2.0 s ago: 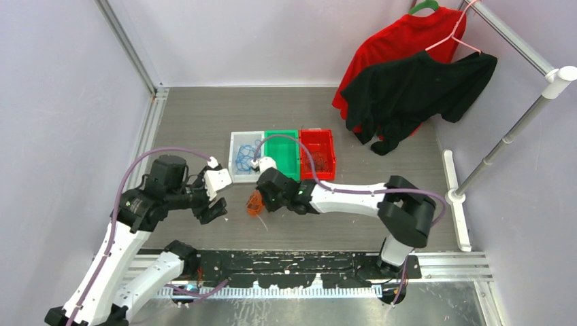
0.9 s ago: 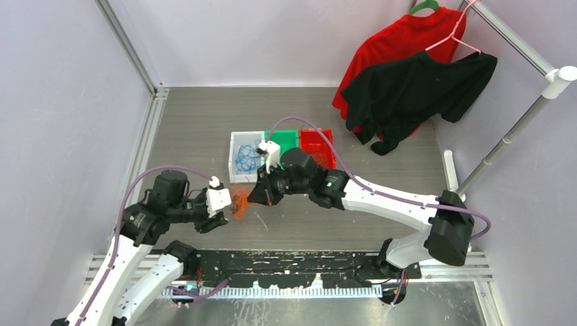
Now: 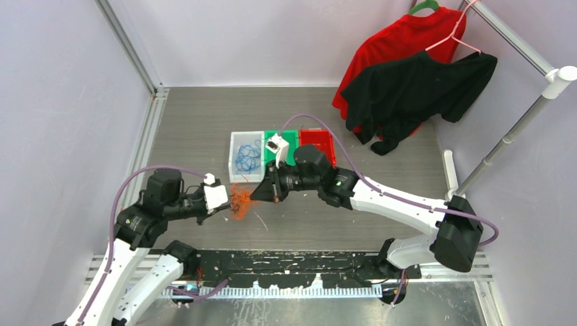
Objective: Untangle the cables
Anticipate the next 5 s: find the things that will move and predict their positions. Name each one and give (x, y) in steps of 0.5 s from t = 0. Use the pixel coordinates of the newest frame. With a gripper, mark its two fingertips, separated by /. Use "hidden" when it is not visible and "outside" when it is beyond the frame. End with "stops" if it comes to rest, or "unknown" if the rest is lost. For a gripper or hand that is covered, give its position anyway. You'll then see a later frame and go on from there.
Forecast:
thin black cable: (236, 204) (229, 203) (261, 194) hidden hidden hidden (242, 177) (235, 176) (249, 161) (285, 143) (305, 148)
thin orange cable: (241, 202) (244, 197) (283, 199) (285, 200) (286, 201) (283, 201) (252, 200) (248, 201) (244, 200) stops
thin orange cable: (241, 204) (242, 199) (288, 200) (290, 201) (290, 203) (288, 203) (254, 206) (251, 209) (248, 211) stops
thin orange cable: (241, 205) (239, 202) (289, 202) (291, 203) (292, 204) (290, 204) (254, 208) (251, 211) (248, 213) stops
robot's left gripper: (231, 204)/(231, 204) (228, 200)/(228, 201) (229, 217)/(229, 218) (229, 209)/(229, 209) (225, 207)/(226, 208) (226, 207)/(226, 208) (227, 201)/(230, 210) (236, 191)/(240, 200) (236, 190)/(236, 190) (230, 196)/(230, 197) (231, 194)/(231, 195)
robot's right gripper: (252, 195)/(252, 195) (264, 190)/(264, 190) (271, 187)/(282, 182) (256, 197)/(270, 187) (258, 197)/(265, 190) (252, 191)/(252, 191) (240, 181)/(240, 181) (232, 182)/(232, 182) (244, 169)/(244, 169) (281, 146)/(281, 146) (316, 139)/(317, 139)

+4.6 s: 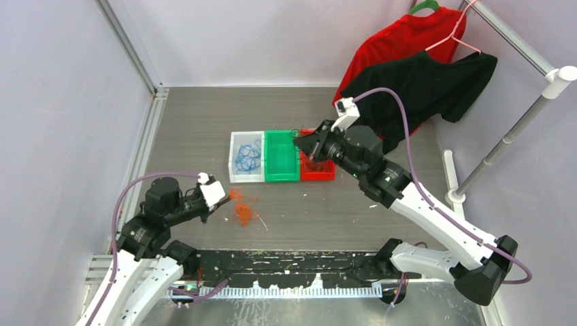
thin black cable: (297, 138) (308, 152) hidden (316, 160) stops
thin orange cable: (244, 214) (247, 213) (249, 215) (250, 217) (248, 222) stops
robot's right gripper: (295, 140)/(295, 140) (316, 138)/(328, 140) (279, 151)/(298, 147) (242, 199)/(251, 186) (255, 182)/(259, 178) (238, 202)/(247, 190) (244, 176)/(245, 176) (243, 188)/(252, 178) (240, 182)/(240, 182) (241, 189)/(252, 176) (238, 191)/(239, 190)

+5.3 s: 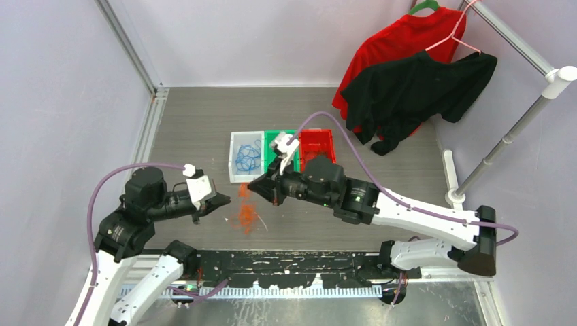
thin orange cable: (244, 200) (243, 201) (245, 202) (250, 201) (250, 197) (245, 197) (243, 200) (241, 199) (242, 188) (243, 182) (235, 183)
thin orange cable: (247, 216) (244, 218) (246, 218) (257, 215) (257, 214) (254, 218) (248, 222) (246, 224) (254, 225) (272, 241) (275, 245)
thin orange cable: (247, 220) (244, 221) (247, 221) (258, 218) (258, 218) (254, 221) (249, 224) (249, 227) (255, 229) (272, 244) (274, 249)
robot's left gripper: (231, 198)/(231, 199) (233, 185)/(238, 201) (238, 189)/(242, 202) (236, 181)/(236, 181) (231, 177)/(232, 178) (227, 173)/(228, 173) (227, 170)/(227, 171) (230, 172)/(231, 173) (226, 161)/(226, 162) (217, 147)/(218, 149) (218, 139)/(219, 140)
robot's right gripper: (249, 184)/(249, 183) (254, 183)/(254, 182) (246, 188)/(246, 187) (243, 192)/(243, 192) (259, 183)/(259, 182) (251, 192)/(266, 178) (239, 187)/(253, 171) (223, 180)/(237, 166) (234, 187)/(243, 181) (254, 200)/(261, 196) (263, 181)/(281, 170)

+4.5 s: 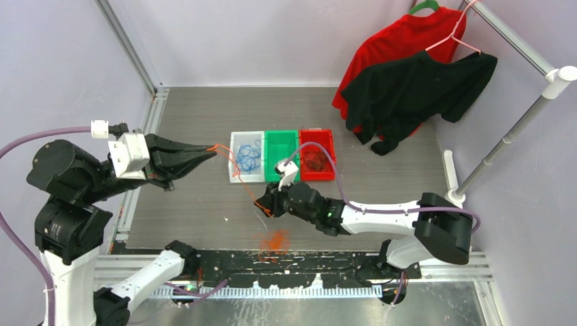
thin orange cable: (243, 182) (234, 183) (226, 185) (217, 186) (249, 165) (262, 152) (273, 151) (284, 152) (282, 156) stops
robot's left gripper: (217, 147)/(218, 148) (217, 137)/(218, 138) (225, 154)/(226, 155) (220, 160)/(220, 161) (234, 134)/(234, 135) (255, 107)/(255, 107) (264, 102)/(264, 103) (283, 118)/(283, 119) (277, 133)/(277, 133) (281, 142)/(282, 147) (264, 129)/(275, 152)
robot's right gripper: (255, 201)/(263, 197) (263, 180)/(282, 169) (281, 159)/(303, 156) (287, 159)/(306, 156) (293, 173)/(311, 169) (305, 166)/(323, 165) (308, 169)/(327, 167) (311, 169)/(330, 168) (312, 168)/(331, 167) (314, 165)/(334, 165) (302, 171)/(322, 169)

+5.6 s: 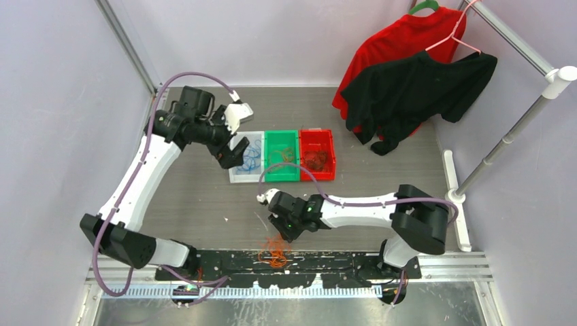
thin orange cable: (277, 251) (279, 211) (272, 200) (254, 189) (254, 190) (253, 187) (248, 182) (242, 178) (237, 175) (245, 179) (246, 180)
thin orange cable: (275, 255) (282, 232) (280, 226) (262, 209) (260, 209) (260, 208) (256, 206) (248, 202) (238, 196) (255, 207) (251, 198)
robot's left gripper: (229, 140)/(243, 162) (217, 149)/(233, 171) (227, 164)/(237, 188) (239, 163)/(245, 186) (247, 166)/(252, 185) (249, 168)/(257, 180) (253, 173)/(254, 176) (237, 161)/(238, 161) (233, 155)/(233, 155) (240, 162)/(240, 163) (244, 161)/(244, 162)
robot's right gripper: (284, 236)/(288, 233) (288, 197)/(288, 197) (275, 183)/(275, 183) (259, 166)/(259, 166) (258, 165)/(258, 165) (257, 165)/(257, 165) (258, 162)/(258, 162) (275, 163)/(275, 163) (280, 163)/(296, 156) (261, 157)/(278, 150) (236, 180)/(249, 167)

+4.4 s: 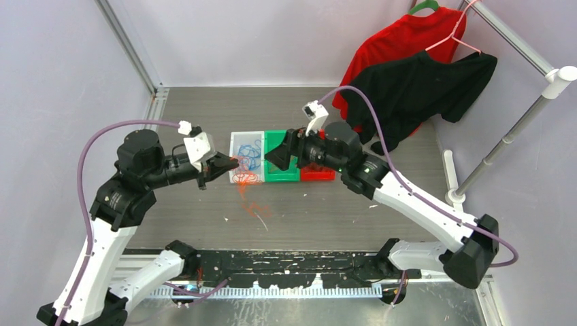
thin orange cable: (244, 178) (246, 180) (249, 182) (249, 176) (246, 164) (245, 159) (245, 157) (242, 147) (244, 147) (233, 142) (255, 144)
thin orange cable: (255, 208) (251, 199) (252, 200) (250, 204) (245, 206) (244, 211) (244, 217) (246, 215) (251, 214) (257, 208) (262, 204)
robot's left gripper: (239, 161)/(240, 162) (244, 161)/(244, 162) (247, 168)/(248, 169) (246, 159)/(246, 160) (241, 135)/(241, 136) (239, 126)/(239, 127) (240, 126)/(240, 127) (240, 118)/(240, 119) (238, 112)/(238, 113) (241, 108)/(241, 109) (254, 113)/(255, 114)
robot's right gripper: (266, 156)/(284, 149) (237, 180)/(250, 167) (236, 160)/(250, 152) (258, 182)/(265, 180) (273, 196)/(281, 194) (276, 200)/(290, 197) (252, 168)/(267, 155) (232, 167)/(241, 160) (241, 178)/(247, 176) (268, 200)/(278, 197) (279, 182)/(298, 179)

